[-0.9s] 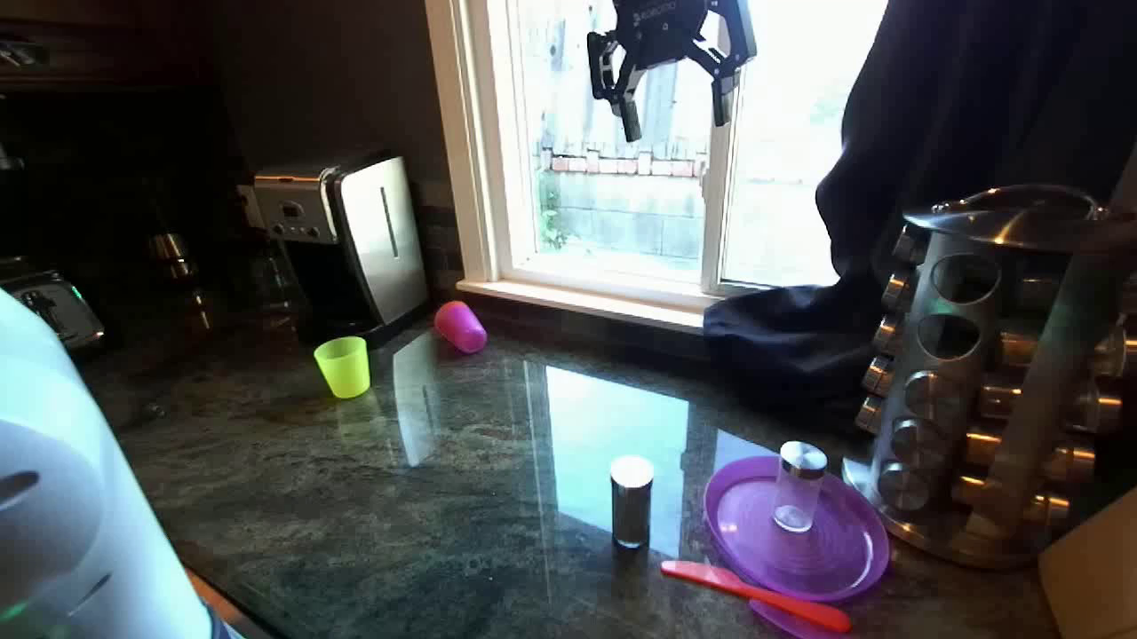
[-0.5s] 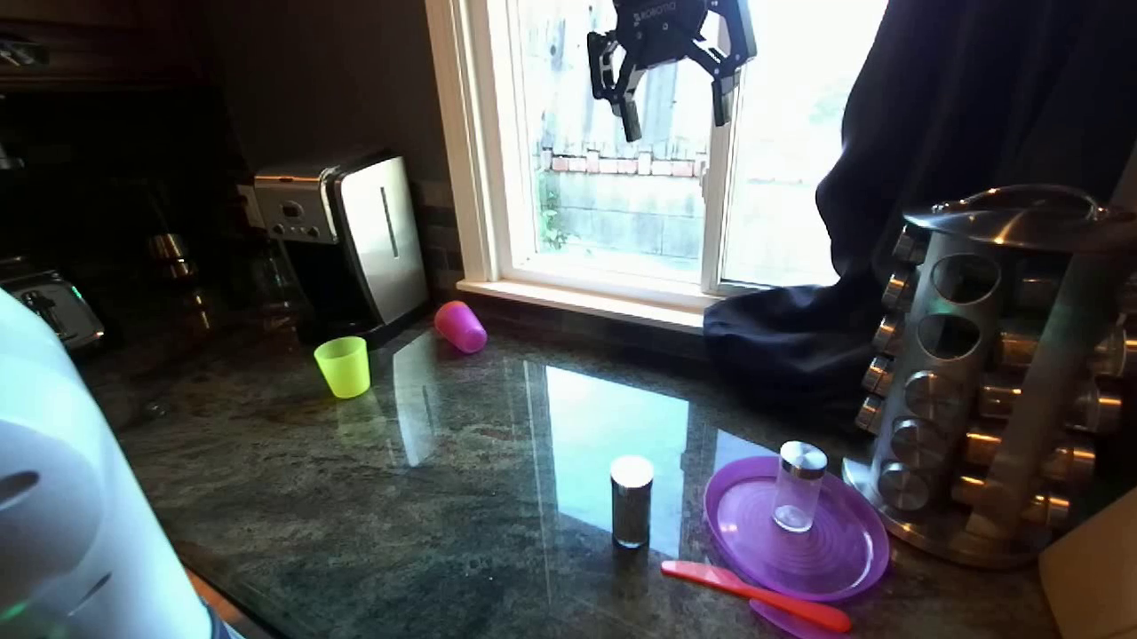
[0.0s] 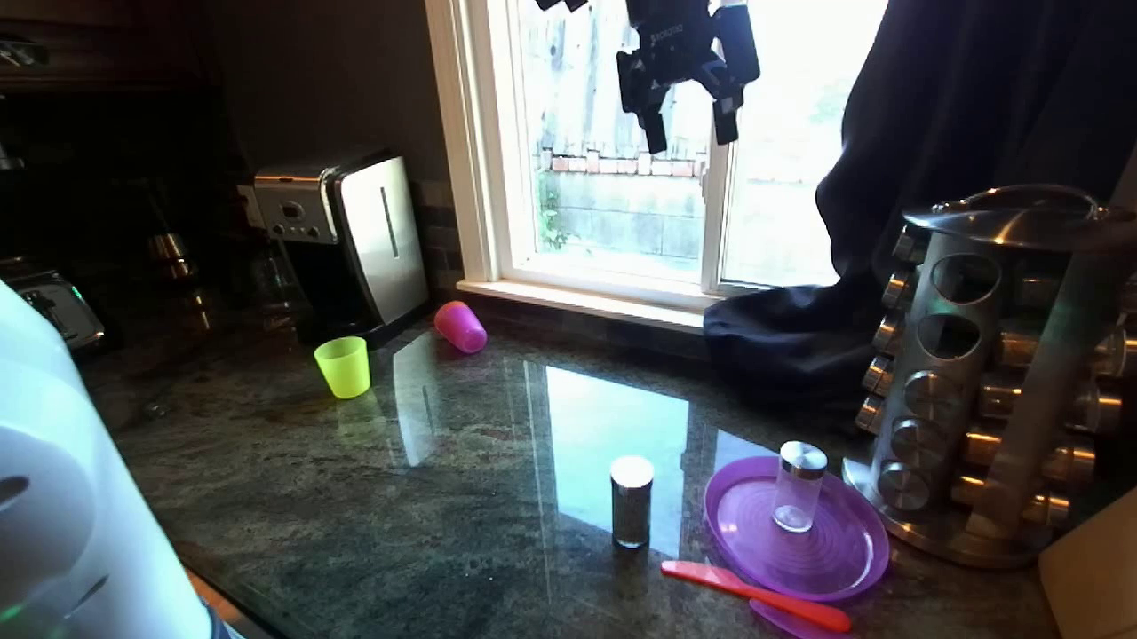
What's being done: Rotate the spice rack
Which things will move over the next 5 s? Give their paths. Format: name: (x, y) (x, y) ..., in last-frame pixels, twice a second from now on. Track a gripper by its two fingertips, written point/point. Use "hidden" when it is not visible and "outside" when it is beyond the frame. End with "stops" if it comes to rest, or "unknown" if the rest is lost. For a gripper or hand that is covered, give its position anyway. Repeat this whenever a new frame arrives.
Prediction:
gripper: (728, 144)/(663, 154) (759, 178)/(716, 180) (818, 164)/(794, 163) (838, 156)/(815, 155) (910, 160)/(870, 160) (1053, 147)/(984, 148) (1071, 176)/(1019, 169) (1056, 195)/(1042, 192) (1061, 195)/(1045, 193) (1059, 196)/(1036, 195) (1047, 198)/(1022, 196)

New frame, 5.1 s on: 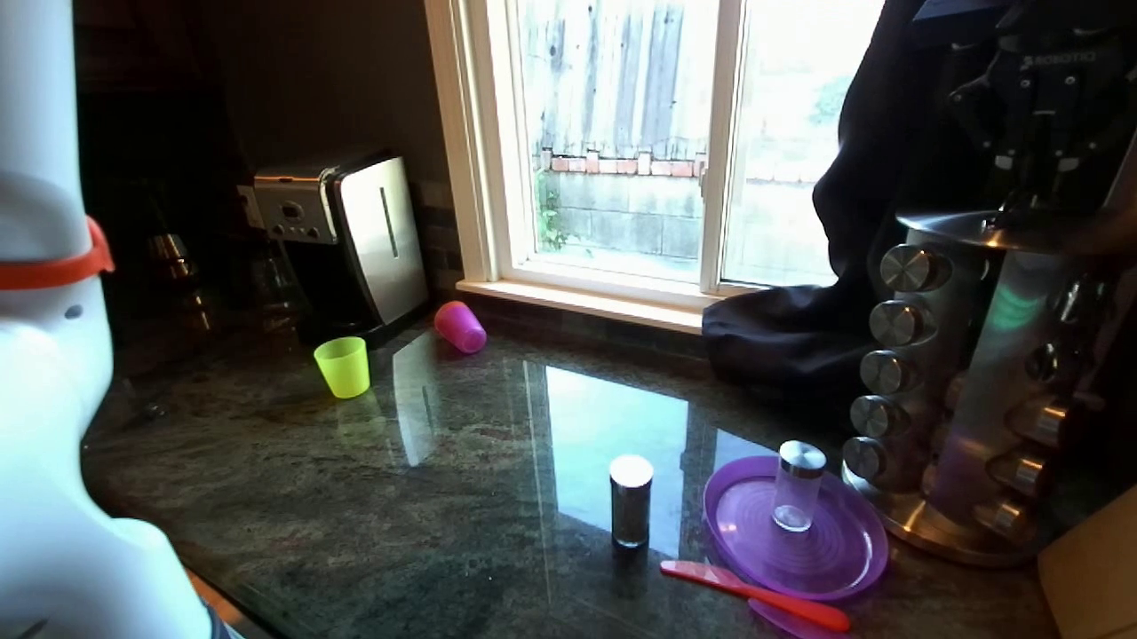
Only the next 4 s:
gripper: (1044, 198)/(1019, 196) (1045, 197)/(1020, 196) (1052, 198)/(1026, 198) (1044, 198)/(1020, 200) (1026, 198)/(1007, 200) (999, 199)/(986, 200) (1035, 192)/(979, 197) outside/(1030, 142) (1033, 104)/(914, 126)

